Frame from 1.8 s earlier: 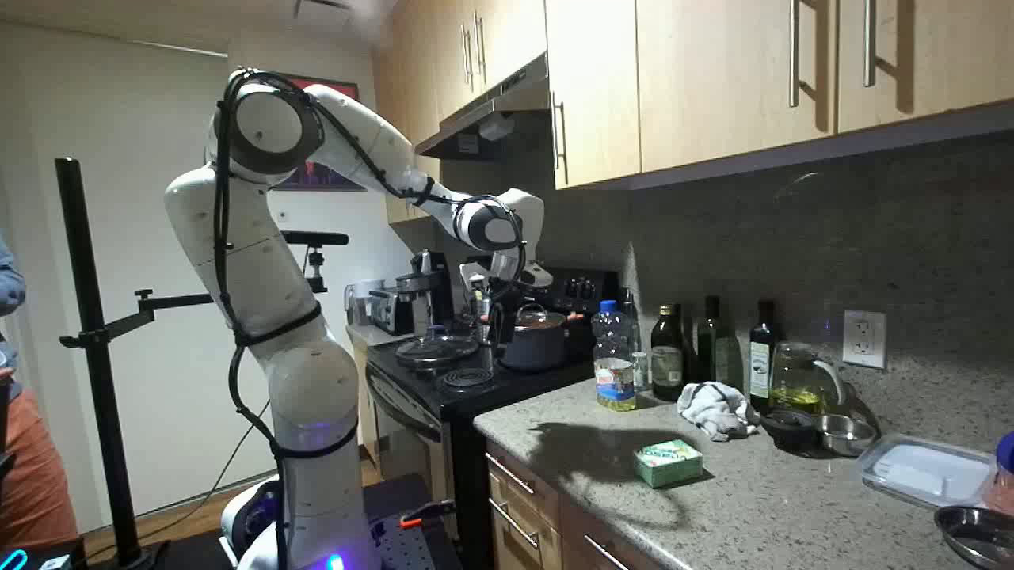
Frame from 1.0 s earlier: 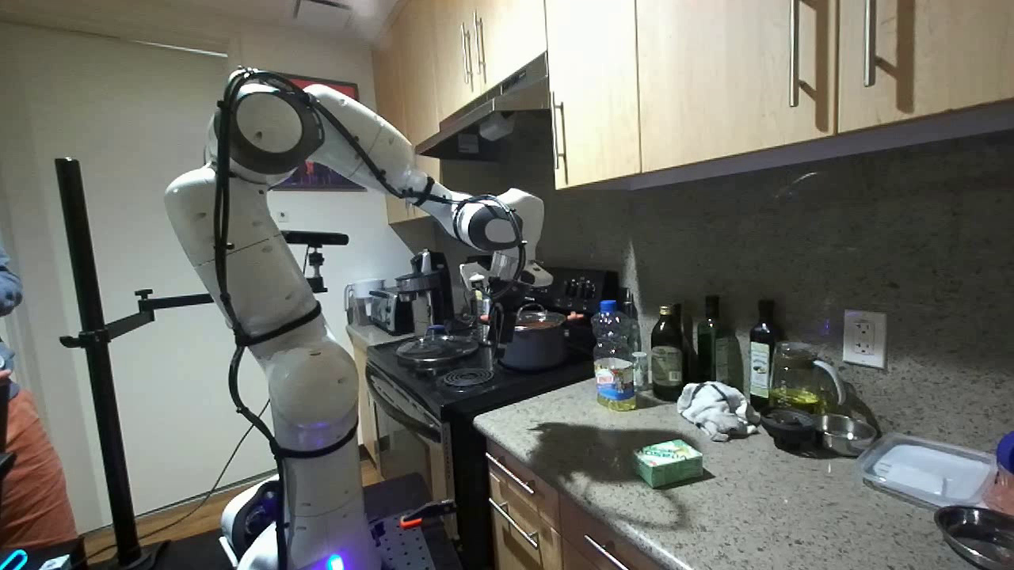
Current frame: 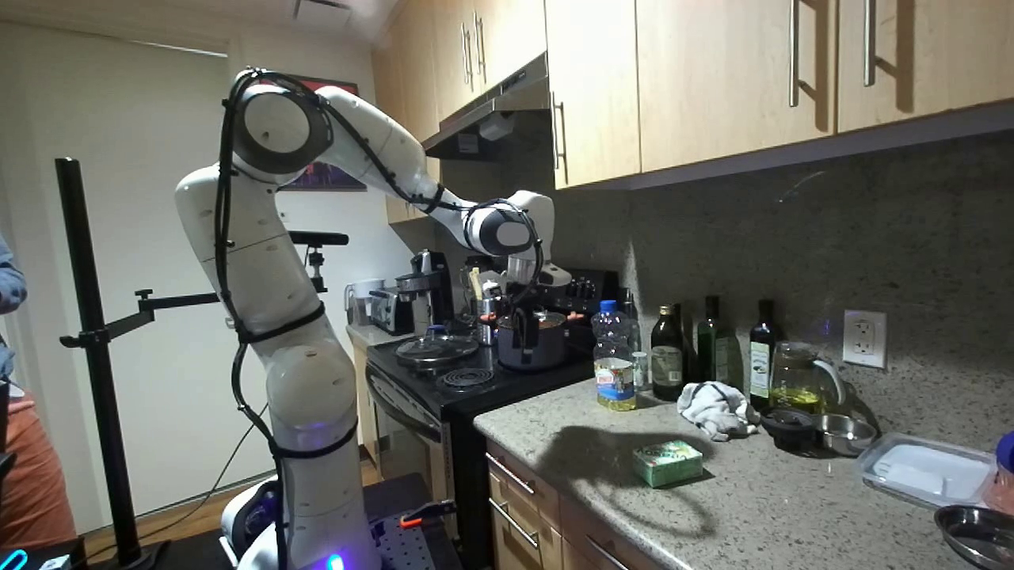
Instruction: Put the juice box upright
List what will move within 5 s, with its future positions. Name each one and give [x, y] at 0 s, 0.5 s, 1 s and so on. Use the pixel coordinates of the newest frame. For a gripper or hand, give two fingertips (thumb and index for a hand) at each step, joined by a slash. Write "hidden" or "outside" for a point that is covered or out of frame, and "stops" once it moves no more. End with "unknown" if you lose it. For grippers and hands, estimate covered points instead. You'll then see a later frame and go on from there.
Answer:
human hand: outside [6, 290]/[10, 299] [19, 284]/[27, 296] [26, 281]/[35, 294] stops
gripper: [526, 362]/[517, 347] [544, 364]/[533, 349] [576, 377]/[563, 365] [613, 404]/[595, 391] [626, 413]/[608, 400] [667, 440]/[647, 424] [690, 441]/[666, 426] [708, 450]/[684, 435] [696, 452]/[674, 436] [686, 453]/[663, 435] [679, 463]/[655, 445]

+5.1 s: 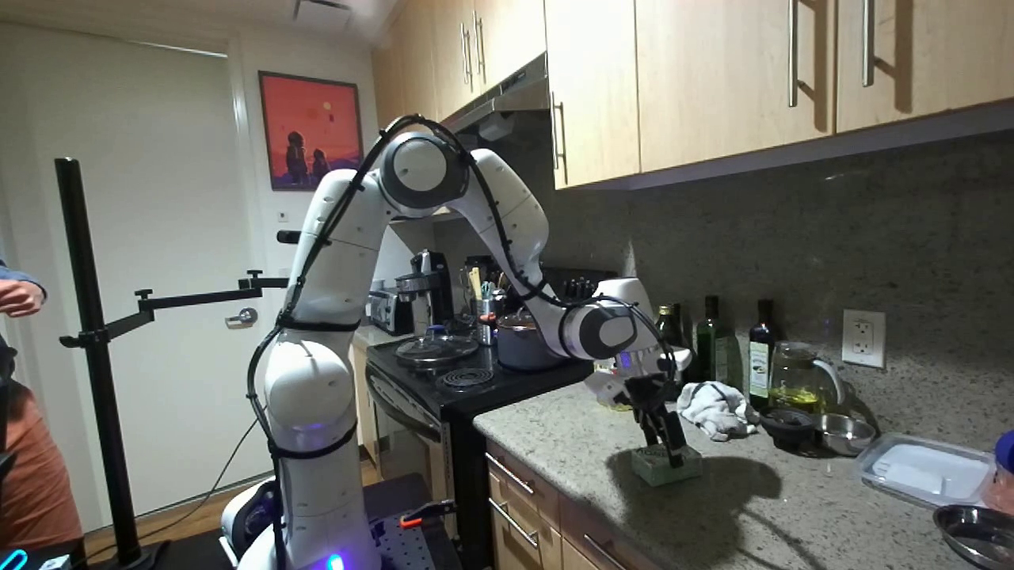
green juice box: [669, 462] [669, 462] [676, 469] [682, 474] [683, 474] [684, 475] [685, 475] stops
gripper: [678, 463]/[654, 445] [672, 467]/[656, 454] [680, 470]/[668, 461] [692, 473]/[667, 455] [689, 474]/[672, 462] [690, 474]/[672, 461] [690, 474]/[673, 462] [695, 469]/[679, 459] stops

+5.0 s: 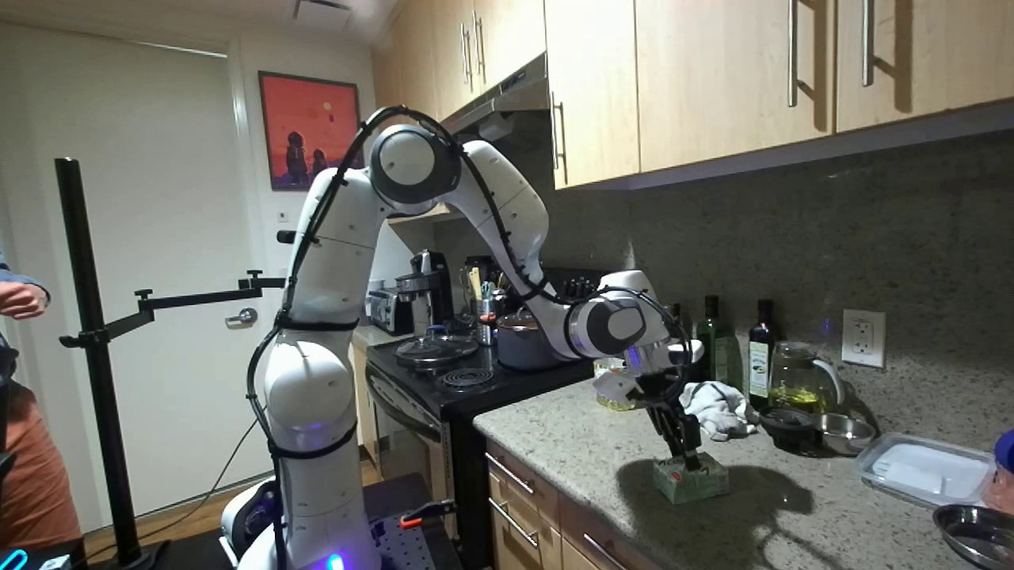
gripper: [694, 466]/[681, 458] [694, 464]/[683, 458] [694, 464]/[682, 457] [694, 461]/[685, 456] [698, 450]/[687, 444] [706, 431]/[685, 422] [698, 416]/[672, 408] [686, 428]/[662, 418] [669, 460]/[650, 444] [660, 484]/[642, 463] [674, 496]/[653, 473]

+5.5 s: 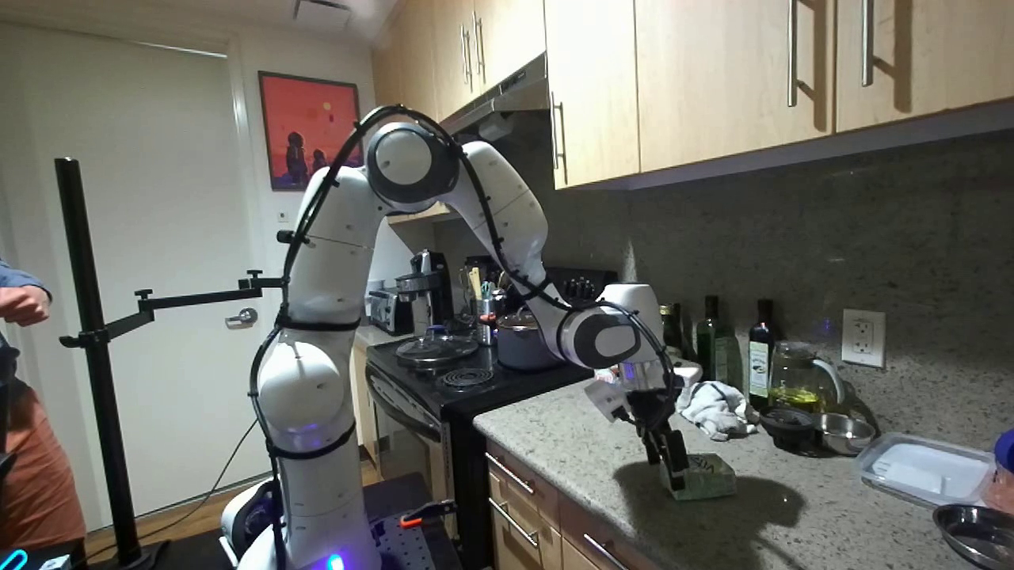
green juice box: [699, 477] [699, 477] [699, 477] [699, 477] [699, 477] [700, 479] [701, 480] [706, 484] [715, 490] [735, 489] [748, 458]
gripper: [679, 487]/[656, 464] [688, 483]/[664, 460] [686, 487]/[665, 465] [686, 489]/[667, 470] [685, 489]/[668, 471] [685, 489]/[669, 472] [686, 490]/[670, 474] [693, 495]/[674, 480] [704, 501]/[682, 489] [725, 496]/[701, 490] [741, 460]/[715, 463]

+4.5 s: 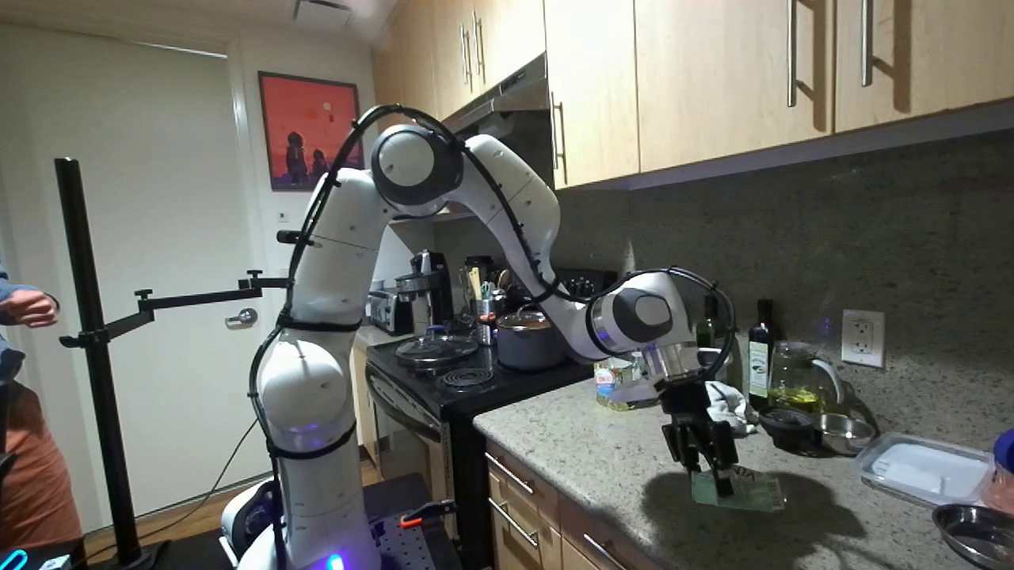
green juice box: [737, 489] [748, 456] [743, 432] [741, 426] [745, 439] [751, 445] [764, 446] [754, 448] [741, 454] [740, 464] [738, 465]
human hand: [46, 293]/[57, 306] [49, 291]/[60, 304] [51, 291]/[63, 304] [53, 296]/[62, 307] [54, 303]/[62, 314] [54, 308]/[61, 320] [58, 315]/[66, 327] stops
gripper: [727, 494]/[702, 489] [741, 457]/[715, 461] [738, 430]/[712, 444] [739, 414]/[715, 436] [745, 434]/[719, 457] [752, 435]/[728, 462] [769, 422]/[748, 453] [754, 429]/[733, 457] [741, 433]/[718, 461] [739, 439]/[717, 466] [735, 448]/[714, 473]

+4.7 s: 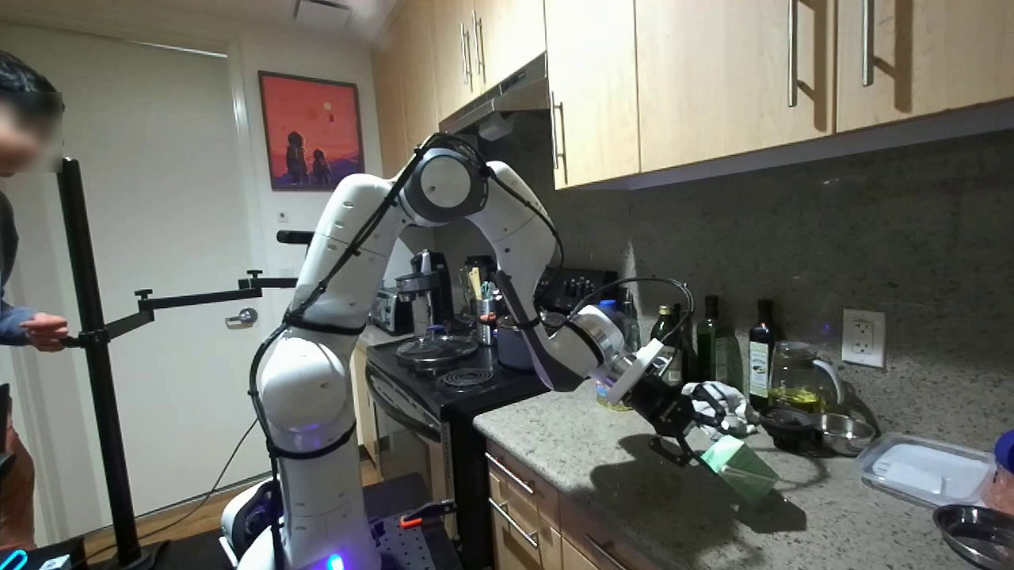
gripper: [738, 446]/[716, 471] [732, 442]/[713, 468] [736, 434]/[718, 461] [741, 443]/[723, 470] [741, 448]/[723, 474] [743, 448]/[726, 471] [746, 448]/[730, 470] [747, 441]/[732, 462] [756, 402]/[734, 436] [755, 375]/[721, 409] [739, 355]/[697, 387]

